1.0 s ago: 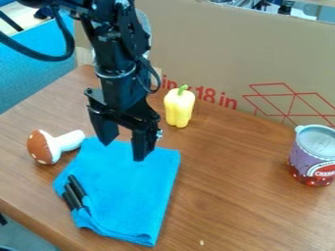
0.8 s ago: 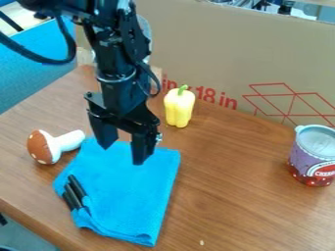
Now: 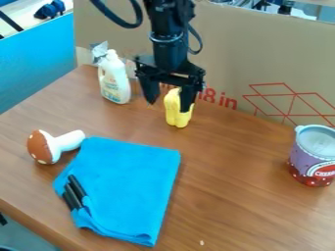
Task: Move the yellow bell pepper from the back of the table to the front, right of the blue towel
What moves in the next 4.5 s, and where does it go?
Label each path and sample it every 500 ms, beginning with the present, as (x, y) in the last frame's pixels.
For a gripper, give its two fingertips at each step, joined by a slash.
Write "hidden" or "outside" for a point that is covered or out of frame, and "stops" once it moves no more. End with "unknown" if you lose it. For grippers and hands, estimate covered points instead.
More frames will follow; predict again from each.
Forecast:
yellow bell pepper: (179, 107) (179, 107) (179, 107) (179, 108) (187, 110) (185, 105) (207, 135) (230, 197) (225, 226) (217, 227)
black robot gripper: (152, 103)/(184, 112) (162, 98)/(192, 106) (170, 97)/(200, 105) (174, 95)/(198, 102) (183, 96)/(192, 99) (177, 92)/(185, 94) (197, 122)/(206, 124) (222, 182)/(232, 187) (216, 211)/(231, 221) (209, 213)/(230, 230)

